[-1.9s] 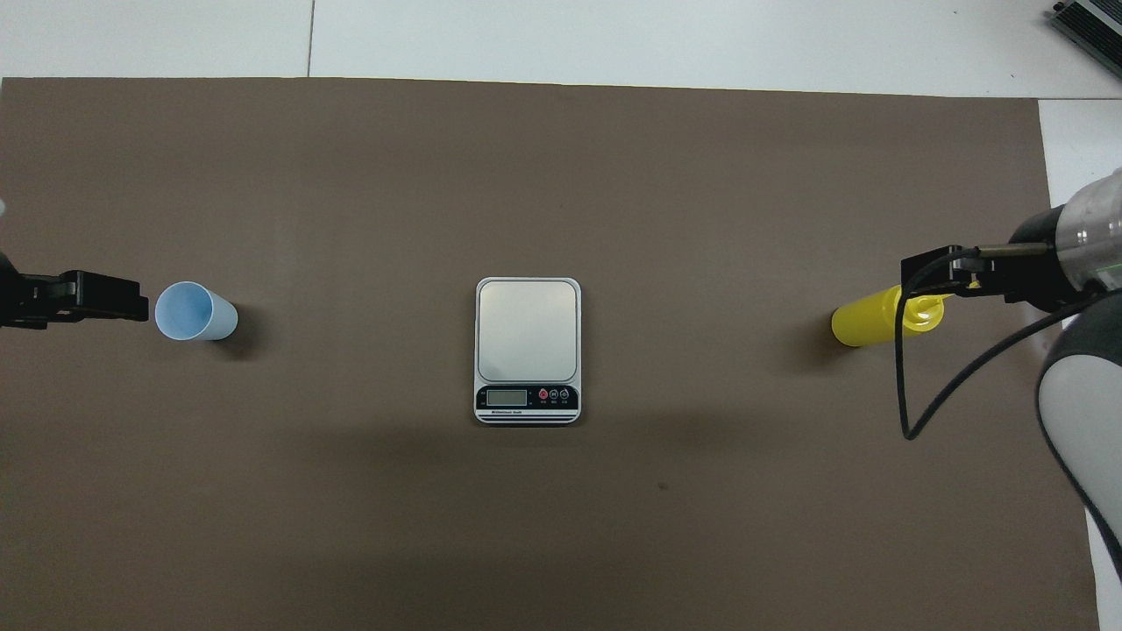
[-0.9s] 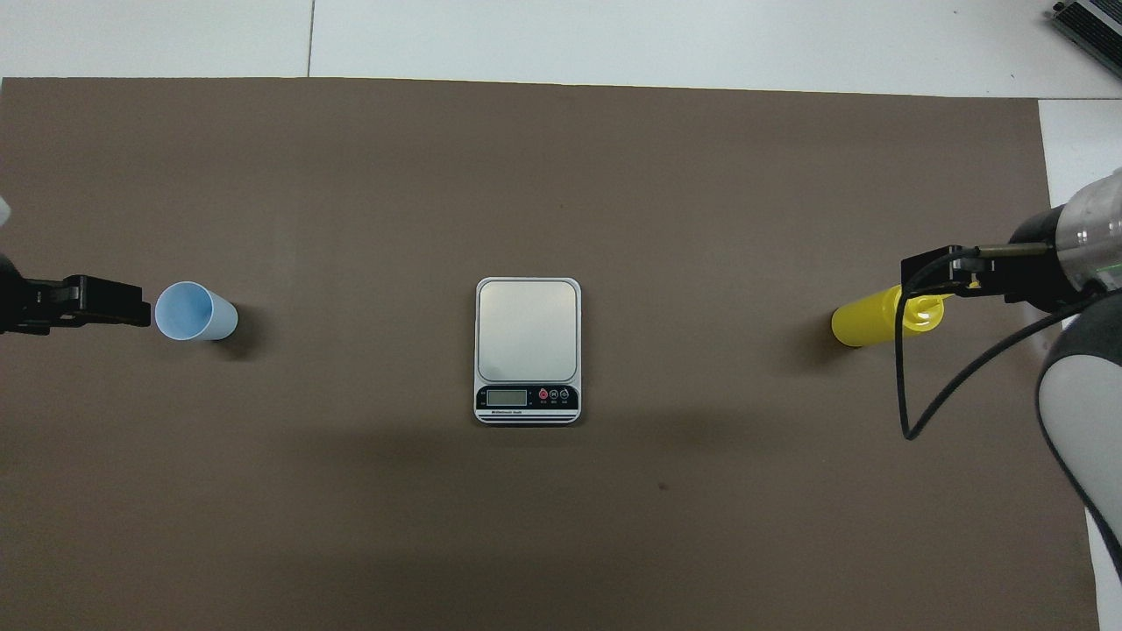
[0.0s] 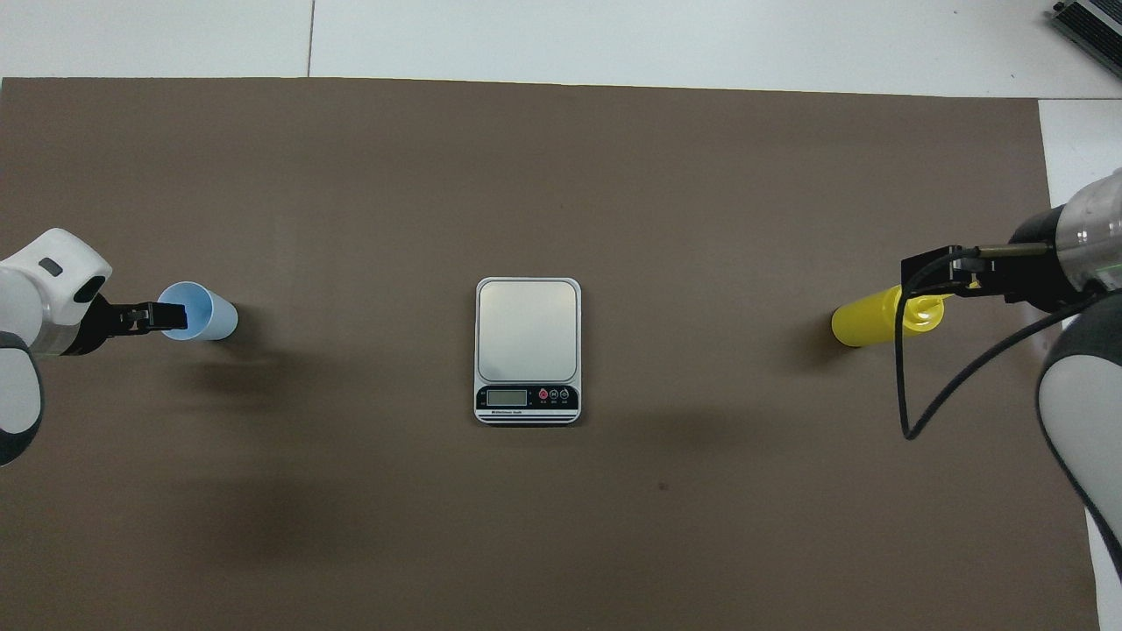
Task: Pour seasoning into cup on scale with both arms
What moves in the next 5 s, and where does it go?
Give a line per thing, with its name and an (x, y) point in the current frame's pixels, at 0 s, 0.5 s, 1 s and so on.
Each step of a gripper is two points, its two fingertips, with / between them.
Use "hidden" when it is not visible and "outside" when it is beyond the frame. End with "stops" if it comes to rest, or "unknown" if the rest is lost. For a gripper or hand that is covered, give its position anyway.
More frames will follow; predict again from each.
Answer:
light blue cup: (195, 312) (195, 312) (196, 315) (198, 323) (196, 327) (238, 293) (306, 271) (380, 269) (451, 275) (482, 286) (499, 292)
robot's left gripper: (176, 319)/(107, 327) (193, 328)/(126, 336) (194, 330)/(133, 337) (179, 331)/(157, 333) (171, 328)/(168, 329) (197, 300)/(194, 301) (297, 280)/(293, 282) (391, 287)/(388, 289) (437, 290)/(435, 293) (473, 306)/(471, 308) (488, 314)/(486, 317)
robot's right gripper: (1007, 289)/(911, 285) (1007, 289)/(911, 285) (1007, 289)/(911, 285) (1007, 289)/(911, 285) (1007, 289)/(911, 285) (1007, 289)/(911, 285) (1007, 289)/(911, 285) (1007, 289)/(911, 285) (1009, 289)/(912, 285) (1047, 291)/(950, 281) (1044, 290)/(948, 285)

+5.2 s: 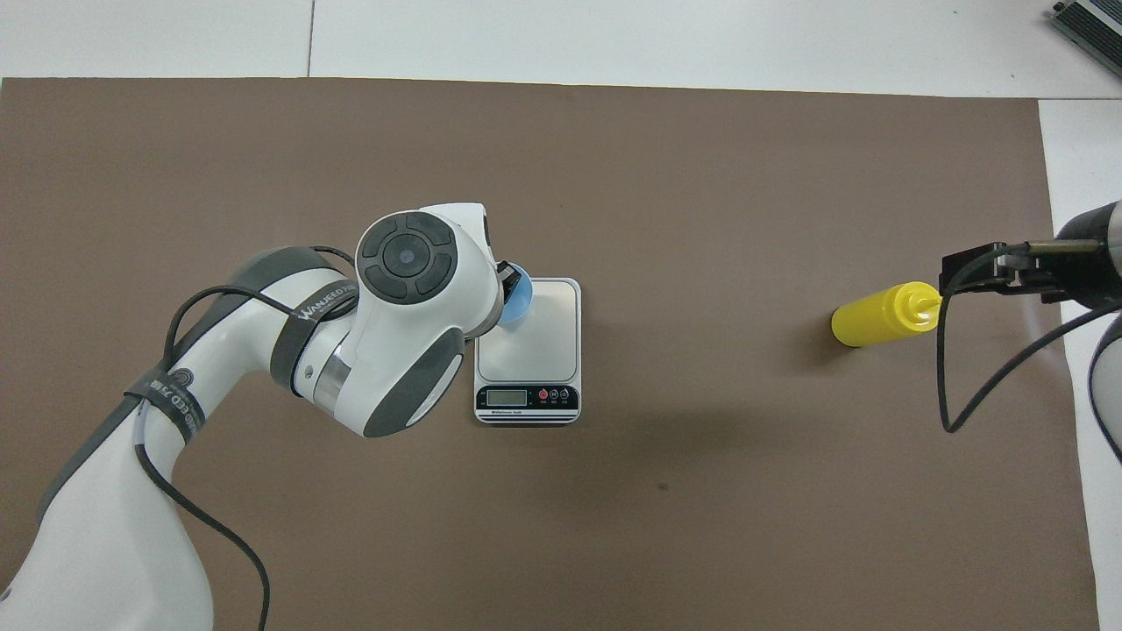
robot's left gripper: (494, 317)/(492, 319) (497, 317)/(495, 319) (505, 308)/(486, 330) (507, 290)/(479, 323) (472, 247)/(443, 286) (347, 233)/(306, 267) (165, 234)/(111, 259) (137, 280)/(82, 292) (163, 300)/(109, 312) (160, 279)/(93, 288) (160, 277)/(77, 285)
robot's right gripper: (1043, 291)/(946, 287) (1039, 294)/(944, 290) (1037, 294)/(942, 290) (1036, 293)/(941, 291) (1033, 296)/(939, 297) (1019, 297)/(933, 309) (1030, 311)/(961, 339) (1027, 318)/(974, 358) (999, 319)/(960, 365) (962, 314)/(931, 363) (913, 315)/(892, 367)

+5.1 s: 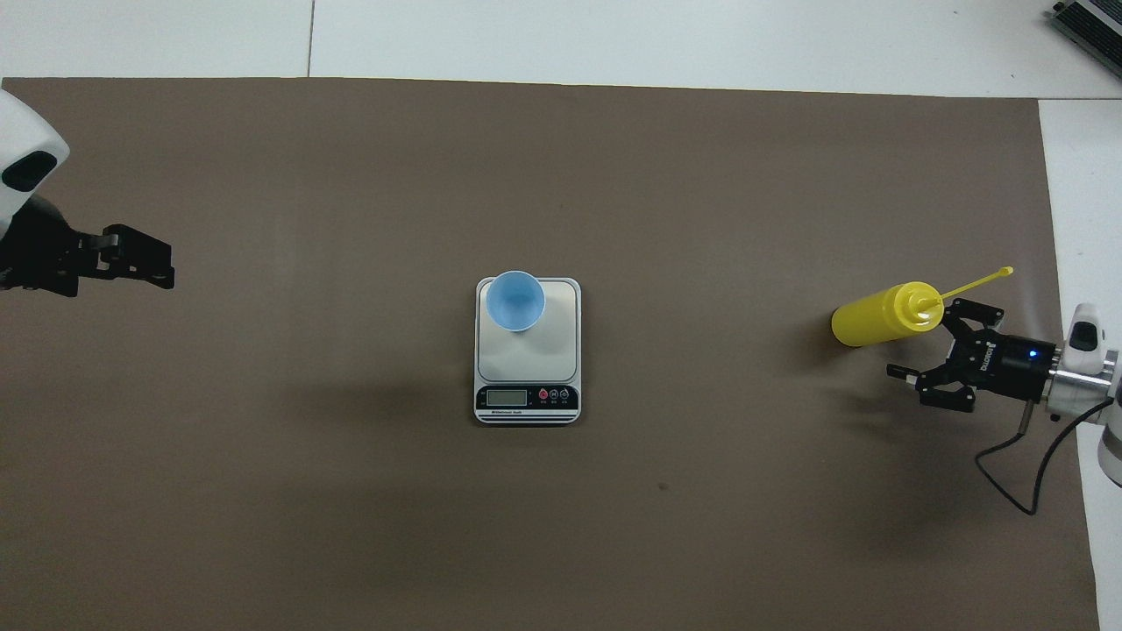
yellow squeeze bottle: (889, 315) (889, 315) (889, 314) (889, 309) (878, 297) (837, 265) (768, 250) (704, 261) (669, 274) (658, 275) (642, 271)
robot's right gripper: (908, 312)/(887, 364) (888, 298)/(868, 348) (885, 292)/(865, 342) (882, 288)/(867, 324) (870, 274)/(858, 303) (828, 250)/(817, 283) (765, 239)/(754, 275) (714, 247)/(705, 285) (684, 253)/(677, 293) (663, 251)/(660, 290) (635, 249)/(634, 287)

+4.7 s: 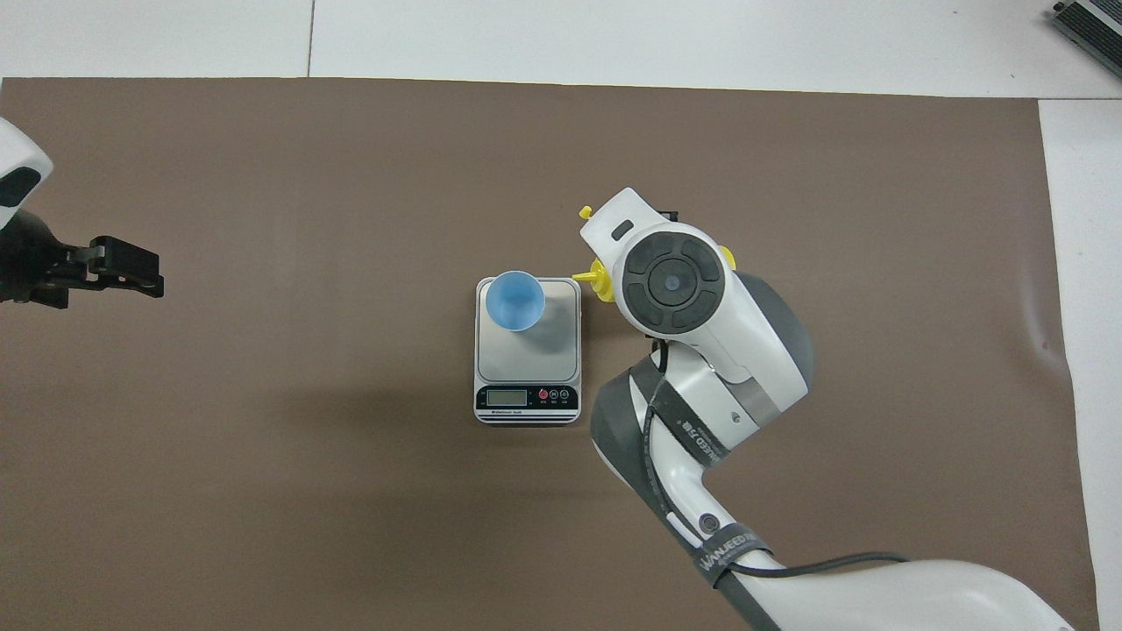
yellow squeeze bottle: (656, 275) (635, 269) (627, 256) (623, 247) (619, 265) (615, 270) (622, 264) (636, 266) (649, 254) (693, 244) (771, 237)
robot's right gripper: (649, 249)/(648, 288) (632, 245)/(631, 283) (618, 229)/(622, 267) (614, 221)/(622, 257) (612, 242)/(622, 274) (606, 245)/(618, 277) (613, 240)/(620, 274) (643, 241)/(634, 282) (662, 242)/(639, 282) (705, 229)/(679, 267) (775, 223)/(752, 261)

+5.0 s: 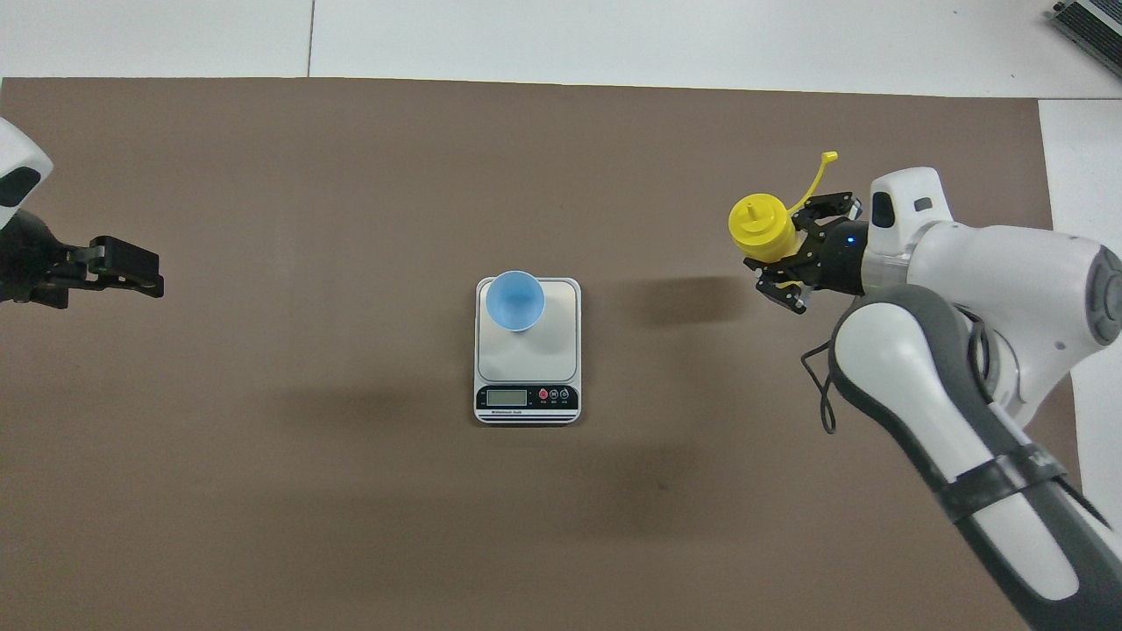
yellow squeeze bottle: (770, 237) (837, 265) (867, 283) (879, 292) stops
robot's right gripper: (773, 223)/(751, 261) (838, 248)/(819, 285) (869, 264)/(851, 300) (892, 264)/(868, 313) (917, 279)/(890, 333) (968, 296)/(942, 351) (1021, 311)/(986, 362) (1024, 325)/(968, 361) (1008, 304)/(929, 316) (1029, 271)/(933, 275) (1048, 268)/(946, 267)

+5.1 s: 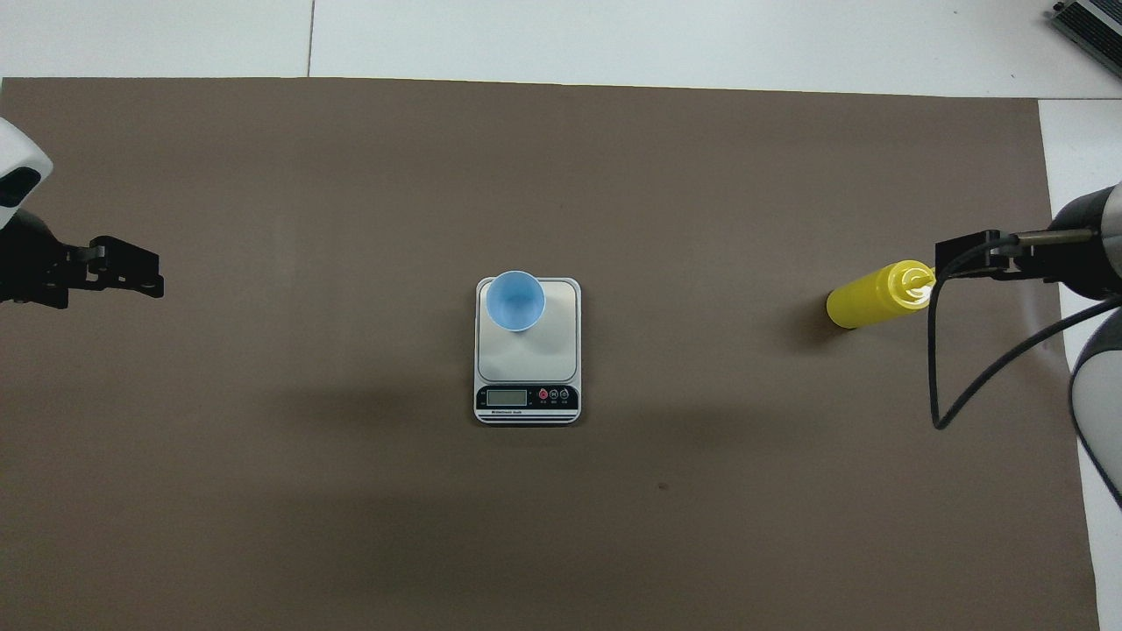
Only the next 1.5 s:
robot's right gripper: (1047, 269)/(945, 267) (1041, 275)/(940, 269) (1019, 281)/(922, 274) (1009, 284)/(914, 278)

